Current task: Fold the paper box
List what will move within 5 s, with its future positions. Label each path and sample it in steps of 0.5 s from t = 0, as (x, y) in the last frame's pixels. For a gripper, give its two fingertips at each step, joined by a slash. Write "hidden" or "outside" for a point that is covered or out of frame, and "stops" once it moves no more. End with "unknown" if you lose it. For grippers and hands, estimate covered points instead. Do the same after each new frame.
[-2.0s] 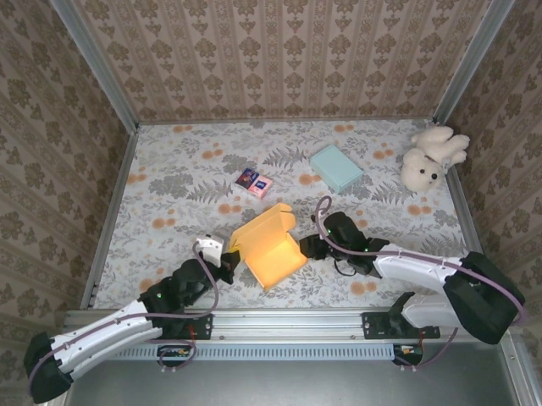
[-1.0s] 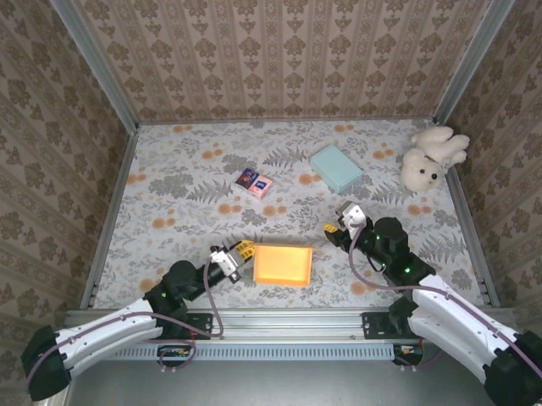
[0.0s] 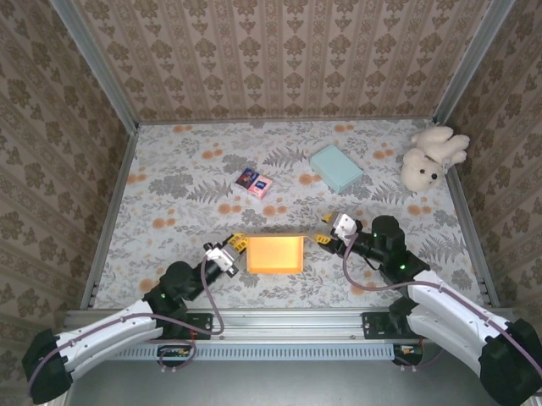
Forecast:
yellow-orange paper box: (275, 254) (273, 257) (274, 261) (273, 262) (269, 258) (274, 247) (273, 251) (268, 257) stops
robot's left gripper: (246, 235)/(246, 236) (246, 236)/(246, 236) (248, 237)/(249, 237) (251, 239)/(251, 239) (250, 233)/(250, 233) (256, 225)/(260, 228) (251, 226)/(262, 233) (229, 242)/(240, 244) (204, 236)/(222, 234) (202, 217)/(231, 210) (215, 216)/(242, 208)
robot's right gripper: (315, 234)/(322, 220) (309, 241)/(315, 226) (303, 254)/(306, 238) (302, 255)/(303, 249) (297, 255)/(297, 254) (298, 249)/(298, 249) (300, 244)/(300, 244) (299, 243)/(299, 242) (298, 246)/(300, 238) (298, 253)/(301, 233) (295, 260)/(296, 241)

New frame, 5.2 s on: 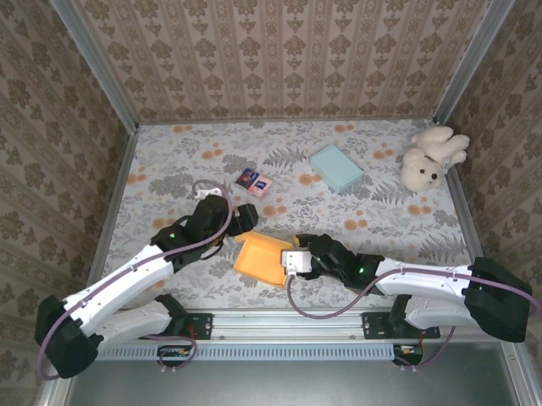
robot's left gripper: (225, 218)/(251, 211) (233, 228)/(257, 220) (241, 239)/(264, 230) (249, 242)/(267, 235) (239, 248)/(257, 241) (236, 249)/(255, 241) (235, 249)/(255, 242) (229, 253)/(256, 242) (219, 256)/(246, 243) (209, 263)/(235, 249) (220, 261)/(241, 253)
robot's right gripper: (293, 259)/(295, 241) (292, 258)/(293, 242) (290, 256)/(291, 245) (290, 257)/(291, 248) (291, 261)/(291, 248) (293, 250)/(298, 233) (282, 237)/(299, 227) (276, 245)/(293, 237) (275, 246)/(293, 238) (275, 249)/(292, 241) (276, 241)/(294, 233)

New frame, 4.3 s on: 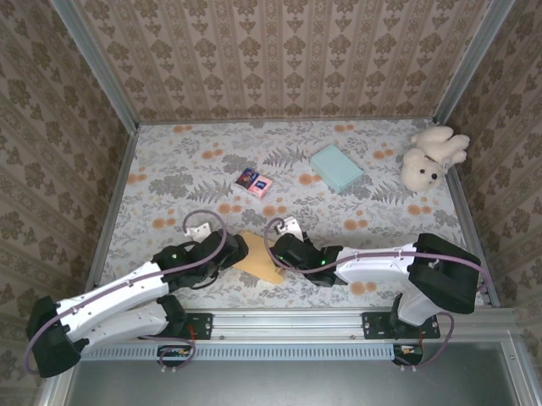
yellow-orange paper box: (261, 257) (263, 255) (265, 254) (266, 252) (265, 252) (264, 253) (265, 253) (266, 252) (267, 251) (267, 249) (267, 245)
robot's left gripper: (212, 260)/(239, 245) (214, 265)/(237, 254) (224, 260)/(243, 251) (229, 259)/(247, 249) (213, 255)/(239, 242) (221, 250)/(248, 240) (231, 255)/(259, 246) (234, 261)/(261, 247) (235, 265)/(260, 248) (237, 263)/(261, 246) (237, 260)/(261, 243)
robot's right gripper: (275, 247)/(293, 239) (274, 247)/(292, 238) (277, 240)/(295, 232) (286, 248)/(305, 244) (285, 248)/(304, 244) (285, 248)/(304, 243) (283, 247)/(302, 243) (283, 246)/(302, 242) (281, 245)/(299, 242) (285, 248)/(304, 244) (288, 255)/(305, 250)

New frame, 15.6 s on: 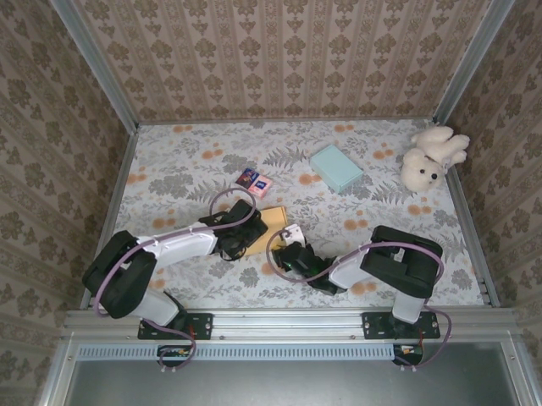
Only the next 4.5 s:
yellow-orange paper box: (263, 233) (263, 240) (263, 241) (263, 241) (263, 241) (264, 243) (265, 243) (265, 244) (268, 244) (272, 242)
robot's left gripper: (240, 249)/(259, 232) (239, 257)/(261, 239) (233, 234)/(258, 225) (236, 213)/(261, 216) (240, 219)/(264, 221) (249, 235)/(272, 237) (234, 228)/(260, 227) (243, 226)/(267, 224) (258, 231)/(279, 232) (263, 229)/(286, 231)
robot's right gripper: (278, 247)/(292, 240) (284, 247)/(299, 242) (303, 238)/(307, 237) (303, 249)/(304, 249) (293, 245)/(293, 245) (291, 242)/(291, 242) (295, 237)/(296, 237) stops

